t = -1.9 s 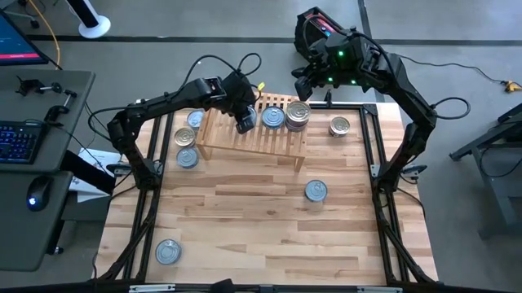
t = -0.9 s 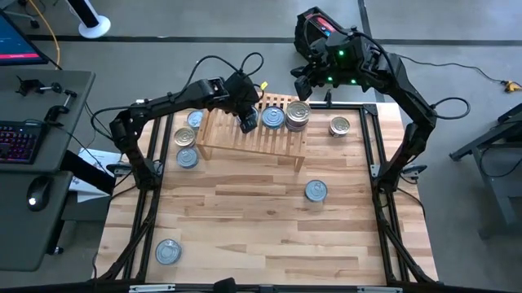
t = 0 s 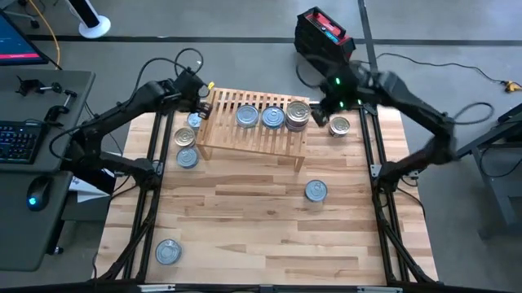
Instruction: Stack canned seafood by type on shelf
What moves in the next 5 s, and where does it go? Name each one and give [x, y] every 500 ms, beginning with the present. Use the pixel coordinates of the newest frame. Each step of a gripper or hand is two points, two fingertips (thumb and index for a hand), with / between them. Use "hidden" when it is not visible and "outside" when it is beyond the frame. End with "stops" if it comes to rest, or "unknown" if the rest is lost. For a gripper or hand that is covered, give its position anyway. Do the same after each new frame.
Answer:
robot's left gripper: [195, 102]/[195, 102] [191, 115]/[191, 115] [195, 114]/[195, 114] [195, 114]/[195, 114] [194, 114]/[194, 114] [199, 117]/[199, 117] [226, 190]/[226, 190] [208, 234]/[208, 234] [196, 259]/[196, 259] [187, 270]/[187, 270] [218, 252]/[218, 252]
robot's right gripper: [316, 108]/[316, 108] [312, 175]/[312, 175] [300, 164]/[300, 164] [302, 155]/[302, 155] [303, 151]/[303, 151] [313, 158]/[313, 158] [312, 171]/[312, 171] [307, 213]/[307, 213] [294, 227]/[294, 227] [300, 249]/[300, 249] [326, 269]/[326, 269]

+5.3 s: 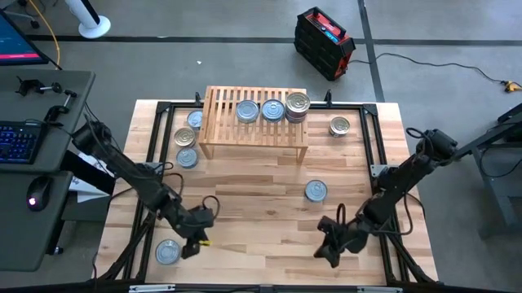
robot's left gripper: [208, 246]/[208, 246] [192, 220]/[192, 220] [194, 197]/[194, 197] [196, 191]/[196, 191] [196, 191]/[196, 191] [196, 191]/[196, 191] [196, 190]/[196, 190] [196, 190]/[196, 191] [199, 187]/[199, 187] [203, 154]/[203, 154] [172, 106]/[172, 106]
robot's right gripper: [314, 256]/[314, 256] [303, 242]/[303, 242] [306, 247]/[306, 247] [330, 276]/[330, 276] [346, 287]/[346, 287] [344, 284]/[344, 284] [344, 281]/[344, 281] [341, 277]/[341, 277] [337, 272]/[337, 272] [320, 259]/[320, 259] [295, 233]/[295, 233]

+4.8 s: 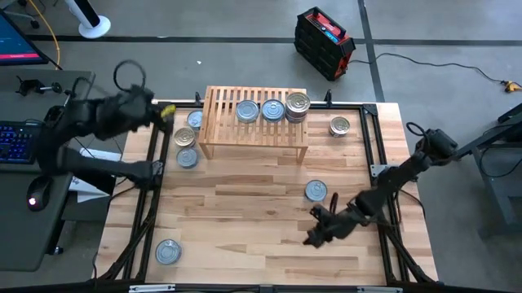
teal-labelled can: [197, 120] [197, 120] [197, 120] [197, 120] [196, 121] [189, 126] [183, 139] [184, 150] [184, 157] stops
gold-lidded can: [185, 138] [185, 138] [185, 138] [185, 138] [185, 138] [181, 143] [173, 155] [171, 166] [170, 173] stops
silver-lidded can: [188, 158] [188, 158] [188, 158] [188, 158] [188, 158] [188, 160] [190, 166] [193, 170] [195, 173] stops
human hand: outside outside [170, 282]/[175, 278] [180, 280]/[192, 283] [187, 279]/[204, 288] [187, 283]/[201, 291] outside outside outside outside outside
robot's left gripper: [172, 105]/[172, 105] [178, 100]/[178, 100] [185, 95]/[185, 95] [190, 104]/[190, 104] [198, 118]/[198, 118] [190, 126]/[190, 126] [180, 142]/[180, 142] [182, 156]/[182, 156] [178, 157]/[178, 157] [178, 155]/[178, 155] [181, 160]/[181, 160]
robot's right gripper: [303, 243]/[303, 243] [294, 231]/[294, 231] [301, 230]/[301, 230] [297, 217]/[297, 217] [293, 212]/[293, 212] [293, 212]/[293, 212] [293, 212]/[293, 212] [296, 215]/[296, 215] [295, 216]/[295, 216] [292, 213]/[292, 213] [295, 220]/[295, 220]

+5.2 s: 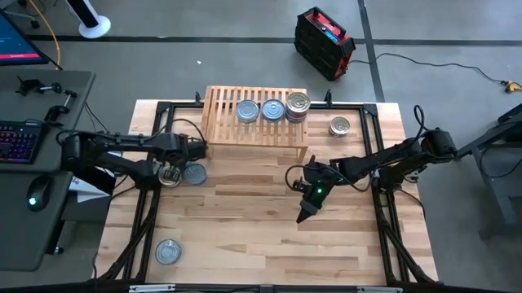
teal-labelled can: [182, 160] hidden hidden [209, 188] [209, 188] [209, 189] [204, 199] [202, 216] [243, 236] [283, 247] [299, 251]
gold-lidded can: [170, 175] [168, 181] [167, 186] hidden hidden [169, 187] stops
silver-lidded can: [195, 174] [209, 183] [223, 191] [230, 195] stops
robot's left gripper: [181, 161]/[181, 161] [182, 171]/[182, 171] [205, 187]/[205, 187] [223, 209]/[223, 209] [229, 194]/[229, 194] [208, 185]/[208, 185] [203, 197]/[203, 197] [203, 229]/[203, 229] [244, 241]/[244, 241] [246, 222]/[246, 222] [214, 210]/[214, 210]
robot's right gripper: [297, 222]/[297, 222] [297, 222]/[297, 222] [303, 231]/[303, 231] [321, 254]/[321, 254] [310, 256]/[310, 256] [294, 243]/[294, 243] [279, 232]/[279, 232] [299, 255]/[299, 255] [317, 268]/[317, 268] [304, 251]/[304, 250] [303, 262]/[299, 248]

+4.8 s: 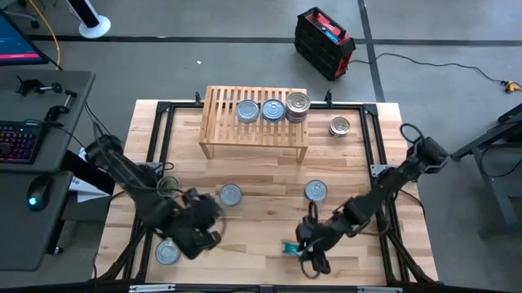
teal-labelled can: [294, 249] [307, 254] [322, 257] hidden [315, 262] [310, 246] [286, 210] [260, 153] [266, 101] [268, 104] [270, 105]
robot's left gripper: [220, 215]/[220, 215] [216, 210]/[216, 210] [218, 206]/[218, 206] [219, 203]/[219, 203] [219, 203]/[219, 203] [219, 196]/[219, 196] [228, 152]/[228, 152] [199, 100]/[199, 100] [229, 111]/[229, 111] [224, 105]/[224, 105] [224, 106]/[224, 106]
robot's right gripper: [299, 261]/[298, 252] [306, 259]/[304, 244] [320, 264]/[322, 250] [326, 267]/[328, 252] [324, 267]/[324, 260] [316, 256]/[316, 249] [290, 223]/[291, 216] [263, 150]/[266, 144] [270, 108]/[273, 102] [277, 108]/[278, 103] [276, 112]/[278, 100]

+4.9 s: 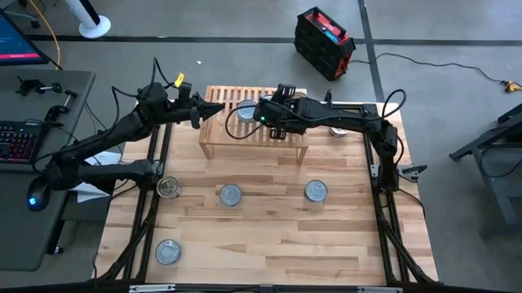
silver-lidded can: [316, 191] [316, 191] [316, 191] [316, 191] [316, 191] [316, 191] [312, 193] [284, 214] [274, 221] stops
robot's left gripper: [224, 106]/[224, 106] [225, 107]/[225, 107] [223, 117]/[223, 117] [227, 159]/[227, 159] [246, 170]/[246, 170] [271, 190]/[271, 190] [288, 199]/[288, 199] [264, 221]/[264, 221] [258, 217]/[258, 217] [263, 219]/[263, 219] [261, 220]/[261, 220]
robot's right gripper: [276, 111]/[278, 100] [277, 113]/[280, 101] [270, 130]/[273, 117] [298, 198]/[298, 192] [322, 194]/[322, 194] [319, 189]/[319, 189] [318, 190]/[318, 190] [286, 213]/[286, 213] [290, 226]/[290, 226] [288, 221]/[288, 221] [282, 223]/[282, 223]

